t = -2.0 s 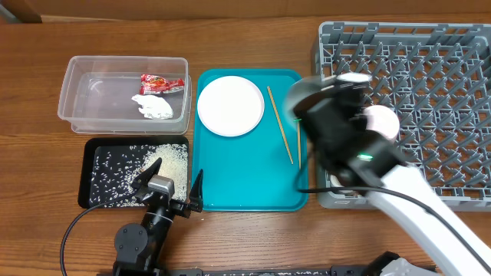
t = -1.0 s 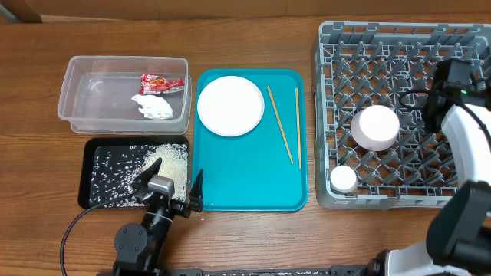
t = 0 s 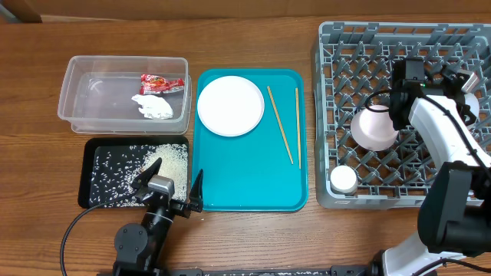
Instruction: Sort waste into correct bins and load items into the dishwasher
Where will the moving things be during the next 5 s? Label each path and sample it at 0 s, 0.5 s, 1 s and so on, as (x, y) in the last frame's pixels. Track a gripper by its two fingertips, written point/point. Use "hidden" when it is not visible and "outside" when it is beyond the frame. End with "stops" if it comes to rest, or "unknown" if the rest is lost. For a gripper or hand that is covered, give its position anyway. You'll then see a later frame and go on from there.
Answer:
white bowl: (462, 109) (454, 112) (446, 116) (430, 124) (423, 126) (423, 126) (423, 126) (423, 126) hidden hidden (423, 128)
pale pink plate: (230, 106) (230, 106) (230, 106) (230, 106) (230, 106) (229, 109) (227, 118) (243, 93) (372, 57) (427, 49) (431, 52)
robot's right gripper: (478, 122)/(478, 122) (489, 126)/(489, 126) (475, 126)/(476, 126) (407, 117)/(423, 117) (298, 110)/(315, 111) (250, 119)/(266, 120) (262, 124)/(263, 124) (288, 95)/(288, 95) (418, 79)/(418, 79) (485, 76)/(485, 76) (455, 69)/(455, 69)

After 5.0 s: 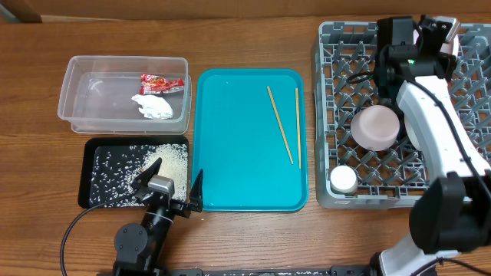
pale pink plate: (431, 52) (419, 59) (407, 70) stops
wooden chopstick: (280, 125) (280, 125) (280, 125) (280, 125) (280, 125) (289, 123) (290, 122) (282, 129) (282, 133) (279, 135) (293, 119)
robot's right gripper: (455, 69)/(455, 69) (431, 64)/(440, 65) (321, 89)/(339, 85) (268, 126)/(282, 122) (276, 133)/(283, 131) (280, 134)/(285, 132) (283, 119)/(297, 117) (285, 135)/(285, 135) (271, 128)/(284, 125) (284, 142)/(285, 141) (280, 133)/(280, 133)

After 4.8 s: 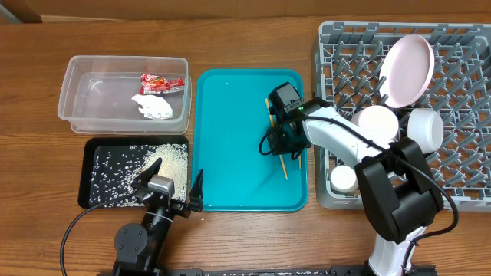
wooden chopstick: (276, 139) (319, 90) hidden hidden hidden hidden hidden hidden hidden hidden hidden
wooden chopstick: (298, 128) (298, 128) (298, 128) (298, 128) (296, 129) (291, 132) (291, 132) (314, 120) (336, 108) stops
robot's right gripper: (280, 147)/(280, 147) (317, 95)/(317, 95) (328, 105)/(336, 104) (278, 117)/(292, 114) (288, 122)/(300, 120) (291, 127)/(293, 127) (289, 121)/(289, 121) (337, 80)/(338, 80) (322, 85)/(340, 83) (299, 118)/(345, 98) (291, 132)/(334, 108)

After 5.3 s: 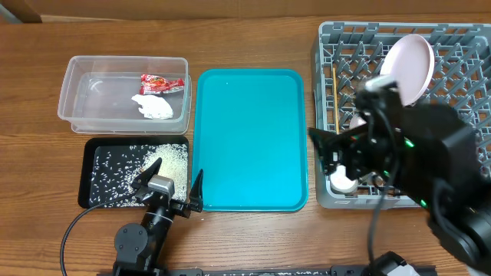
robot's right gripper: (312, 130)/(360, 110) (377, 124)/(429, 124) (362, 154)/(405, 155) (358, 153)/(399, 154) stops

